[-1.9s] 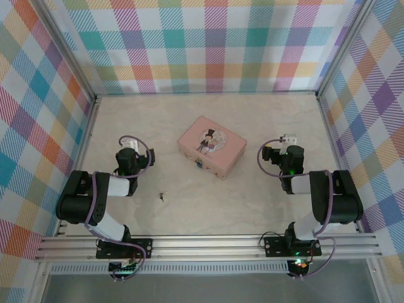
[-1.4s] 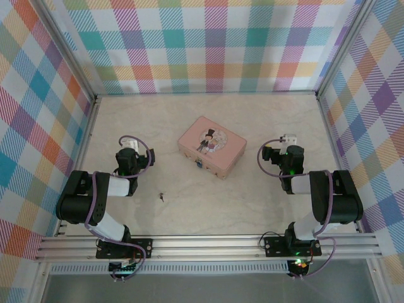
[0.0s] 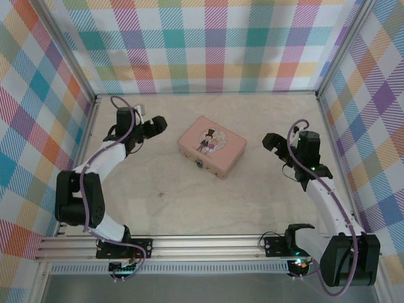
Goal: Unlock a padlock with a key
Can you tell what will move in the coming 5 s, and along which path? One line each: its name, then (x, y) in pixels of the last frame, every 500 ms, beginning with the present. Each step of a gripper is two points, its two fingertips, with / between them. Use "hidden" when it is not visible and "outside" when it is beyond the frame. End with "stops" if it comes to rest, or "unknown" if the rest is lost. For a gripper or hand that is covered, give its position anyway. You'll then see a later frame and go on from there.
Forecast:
small blue padlock: (199, 164) (199, 164) (206, 168) (213, 171) (215, 169) (218, 167) (219, 166) (219, 166) (219, 166) hidden hidden
robot's left gripper: (150, 127)/(165, 121) (177, 132)/(190, 128) (194, 132)/(206, 130) (188, 145)/(200, 143) (185, 146)/(198, 144) (191, 144)/(204, 142) (182, 142)/(198, 139) (161, 155)/(178, 152) (150, 181)/(163, 177) (152, 191)/(162, 188) (156, 193)/(163, 191)
robot's right gripper: (267, 136)/(283, 146) (240, 159)/(253, 167) (236, 157)/(250, 166) (231, 142)/(245, 150) (228, 136)/(242, 143) (234, 133)/(248, 141) (237, 132)/(253, 140) (234, 136)/(249, 140) (211, 163)/(224, 161) (209, 168)/(223, 166) (210, 169)/(223, 167)

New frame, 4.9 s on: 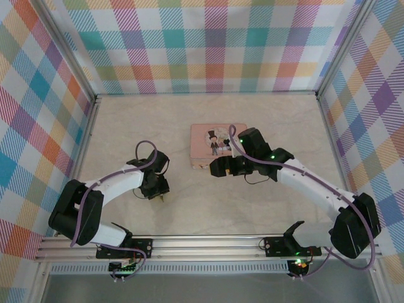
small metal keys on a ring: (162, 196) (162, 197) (164, 190) (174, 167) (193, 151) (200, 146) (201, 146) (206, 140) (212, 134) (218, 128) (217, 126)
robot's left gripper: (156, 193)/(164, 190) (158, 193)/(160, 193) (160, 192)/(161, 192) (172, 160)/(172, 160) (188, 145)/(188, 145) (199, 146)/(199, 146) (200, 147)/(201, 147) (194, 142)/(203, 141) (197, 133)/(208, 133) (214, 123)/(217, 124) (219, 123)/(217, 125)
robot's right gripper: (210, 168)/(223, 166) (210, 168)/(223, 166) (210, 168)/(224, 166) (215, 162)/(229, 161) (212, 150)/(218, 150) (203, 145)/(207, 146) (202, 144)/(204, 144) (205, 137)/(205, 137) (217, 121)/(218, 121) (221, 128)/(221, 128) (218, 122)/(218, 123)

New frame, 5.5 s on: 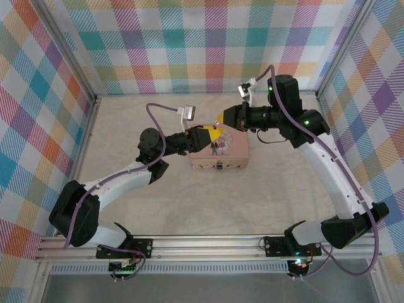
small metal keys on a ring: (216, 124) (219, 125) (223, 125) (223, 126) (221, 125) (218, 125) (220, 123) (221, 123) (221, 124) (236, 133) (239, 148)
robot's left gripper: (223, 129)/(221, 132) (222, 128)/(221, 131) (221, 129)/(221, 130) (221, 127)/(220, 130) (223, 127)/(221, 131) (223, 127)/(221, 131) (222, 127)/(220, 130) (221, 129)/(221, 130) (221, 131)/(221, 131) (221, 136)/(221, 136) (212, 164)/(212, 164)
robot's right gripper: (218, 117)/(218, 117) (221, 118)/(222, 118) (225, 118)/(225, 118) (225, 118)/(225, 118) (223, 118)/(223, 118) (220, 119)/(220, 119) (222, 117)/(222, 117) (223, 116)/(223, 116) (225, 115)/(225, 115) (241, 121)/(244, 124) (242, 146)/(247, 148)

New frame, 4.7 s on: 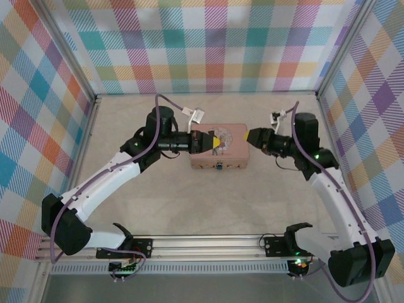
small metal keys on a ring: (243, 138) (233, 155) (218, 168) (217, 170) (217, 169) (219, 166) (231, 146) (227, 128) (215, 119) stops
robot's left gripper: (219, 142)/(219, 142) (211, 169)/(211, 169) (214, 172)/(214, 172) (214, 172)/(214, 172) (213, 172)/(213, 172) (205, 159)/(210, 161) (185, 148)/(200, 141) (192, 133)/(202, 122) (203, 116)/(209, 104) (212, 113)/(215, 106) (214, 110)/(214, 110)
robot's right gripper: (245, 133)/(250, 137) (234, 150)/(238, 151) (218, 162)/(219, 160) (216, 165)/(216, 163) (217, 166)/(217, 166) (220, 162)/(221, 162) (233, 145)/(233, 145) (230, 124)/(231, 124) (214, 119)/(215, 119) stops

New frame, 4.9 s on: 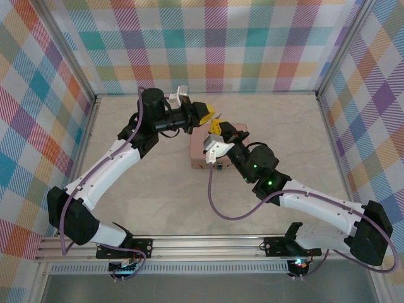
small metal keys on a ring: (216, 117) hidden hidden (225, 217) (225, 217) hidden hidden hidden hidden hidden (208, 143)
robot's left gripper: (214, 110)/(214, 110) (212, 111)/(212, 111) (201, 120)/(203, 119) (184, 155)/(194, 151) (178, 177)/(189, 173) (179, 176)/(191, 172) (179, 178)/(191, 174) (179, 180)/(190, 176) (178, 178)/(189, 174) (186, 146)/(196, 142) (195, 130)/(204, 127)
robot's right gripper: (216, 119)/(216, 119) (216, 125)/(222, 119) (228, 133)/(234, 128) (231, 159)/(239, 155) (227, 206)/(235, 203) (227, 216)/(235, 214) (225, 217)/(233, 214) (229, 216)/(231, 215) (223, 204)/(223, 204) (219, 174)/(220, 173) (214, 149)/(215, 148)

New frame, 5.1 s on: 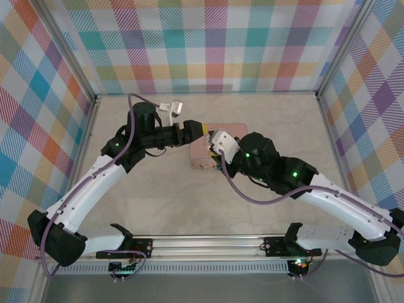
small metal keys on a ring: (208, 143) (208, 140) (212, 141) (212, 138) (213, 138) (215, 138) (215, 139) (216, 140) stops
robot's left gripper: (197, 132)/(207, 130) (202, 136)/(211, 135) (206, 133)/(213, 130) (211, 132)/(214, 129) (213, 133)/(215, 131) (214, 133)/(214, 133) (208, 136)/(209, 136) (212, 137)/(212, 137) (217, 138)/(217, 138) stops
robot's right gripper: (213, 148)/(213, 147) (212, 148)/(212, 148) (217, 141)/(218, 140) (216, 137)/(217, 137) (217, 137)/(217, 137) (219, 138)/(219, 138) (232, 145)/(244, 138) (223, 140)/(227, 138) (220, 136)/(222, 135) (218, 138)/(219, 138) (218, 139)/(218, 139)

